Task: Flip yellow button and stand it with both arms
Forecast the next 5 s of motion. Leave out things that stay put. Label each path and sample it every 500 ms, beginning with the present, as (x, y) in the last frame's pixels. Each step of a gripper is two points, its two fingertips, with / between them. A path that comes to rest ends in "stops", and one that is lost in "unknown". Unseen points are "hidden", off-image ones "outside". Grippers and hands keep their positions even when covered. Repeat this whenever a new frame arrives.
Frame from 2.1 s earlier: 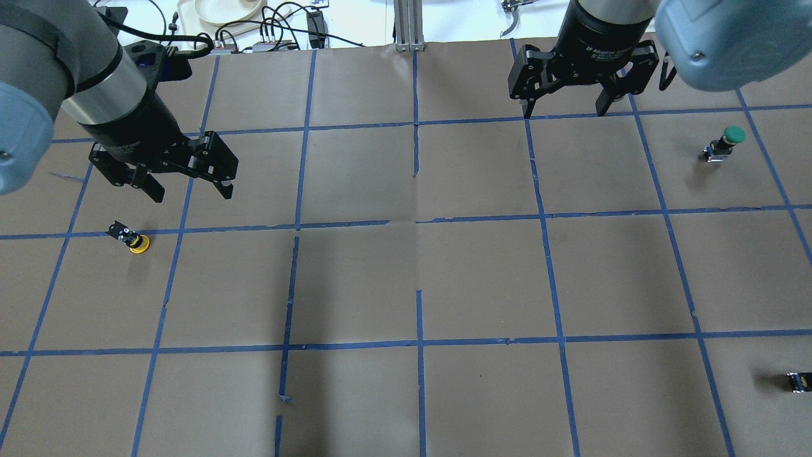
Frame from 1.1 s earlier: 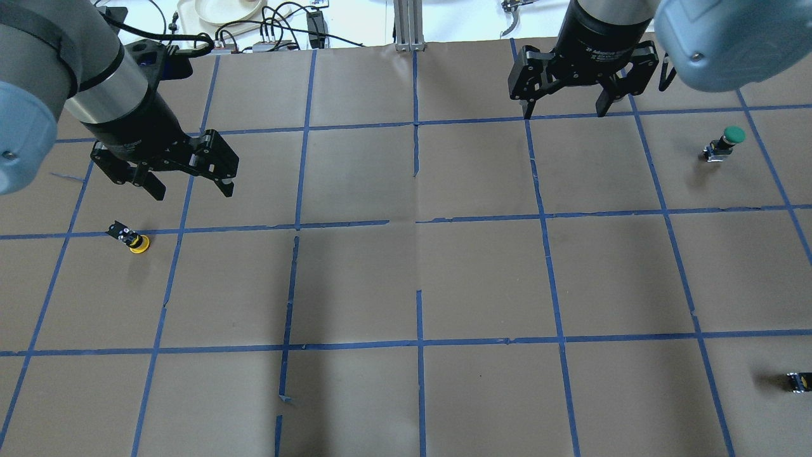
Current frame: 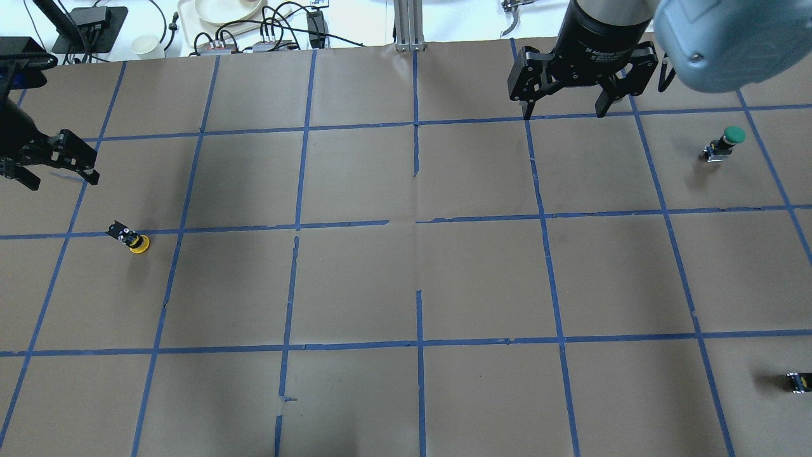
yellow push button: (129, 239) (129, 239) (129, 239) (129, 239) (129, 239) (129, 239) (131, 241) (131, 243) (133, 231) (179, 207) (249, 163)
robot's left gripper: (40, 185)/(95, 180) (65, 202)/(112, 198) (84, 213)/(128, 210) (95, 225)/(138, 222) (96, 227)/(136, 223) (99, 229)/(134, 223) (107, 232)/(131, 228) (110, 233)/(131, 230) (114, 221)/(130, 218) (157, 197)/(173, 189) (229, 162)/(240, 147)

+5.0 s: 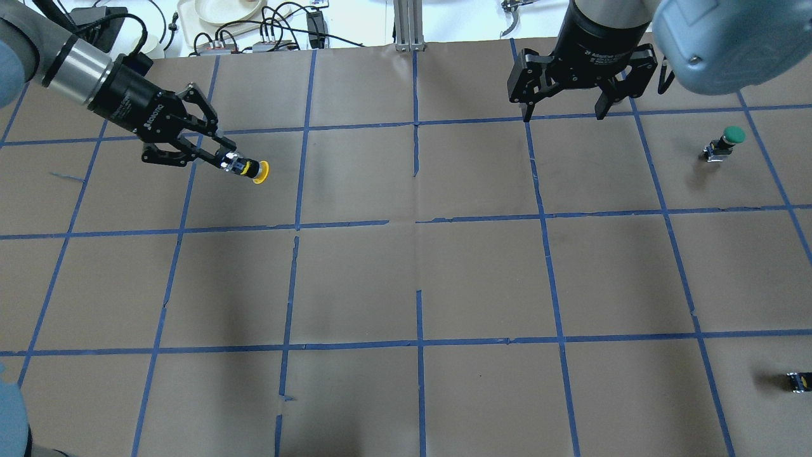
yellow push button: (245, 166) (309, 118) (356, 84) (401, 51) (418, 40) (430, 33) (430, 32) (430, 31) (432, 30) (433, 28) (455, 31)
robot's left gripper: (224, 164)/(235, 149) (292, 126)/(298, 106) (344, 88)/(345, 63) (387, 72)/(384, 47) (408, 60)/(404, 35) (417, 59)/(413, 34) (416, 59)/(412, 34) (417, 58)/(412, 33) (417, 54)/(412, 28) (410, 58)/(400, 2) (357, 113)/(370, 44)
robot's right gripper: (529, 114)/(596, 112) (533, 107)/(600, 110) (547, 77)/(599, 115) (530, 22)/(555, 92) (475, 21)/(492, 95) (437, 12)/(452, 87) (439, 1)/(454, 75) (436, 7)/(447, 65) (434, 17)/(441, 51) (435, 14)/(441, 48) (456, 18)/(463, 51)

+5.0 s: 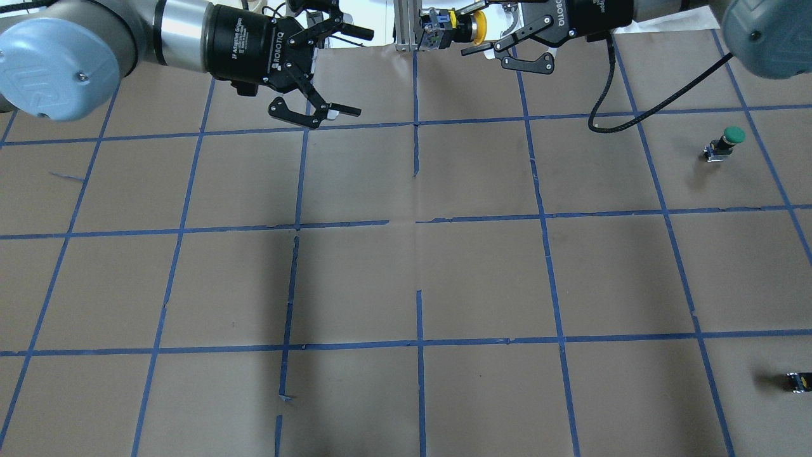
yellow push button: (453, 28) (487, 79) (568, 142) (639, 178) (692, 195) (746, 223) (766, 252) (775, 251) hidden hidden (778, 258)
robot's left gripper: (363, 110)/(374, 41) (272, 130)/(307, 82) (187, 141)/(243, 127) (153, 168)/(216, 164) (158, 177)/(220, 173) (161, 171)/(222, 167) (164, 171)/(225, 167) (172, 171)/(232, 168) stops
robot's right gripper: (454, 16)/(460, 49) (498, 74)/(512, 100) (576, 132)/(597, 148) (645, 163)/(670, 175) (694, 175)/(720, 186) (752, 207)/(775, 221) (783, 237)/(803, 253) (794, 234)/outside (793, 239)/outside (786, 234)/outside (795, 208)/outside

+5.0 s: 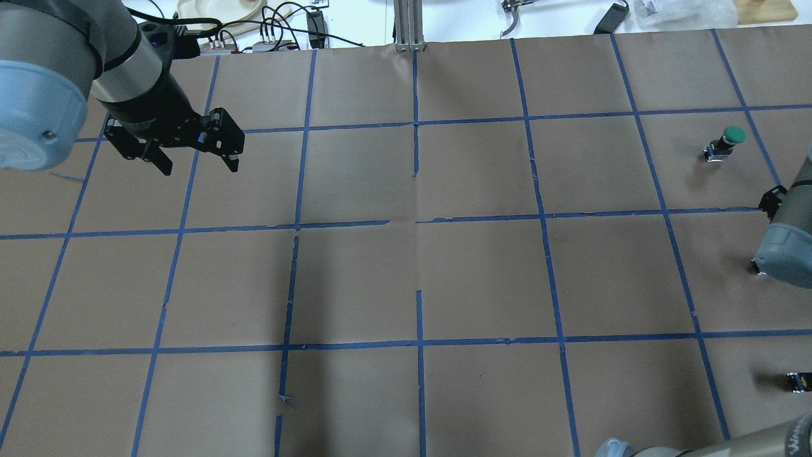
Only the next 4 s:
robot's right gripper: (792, 212)/outside outside (765, 88)/outside (639, 85)/(709, 107) (562, 86)/(633, 92) (541, 90)/(609, 86) stops

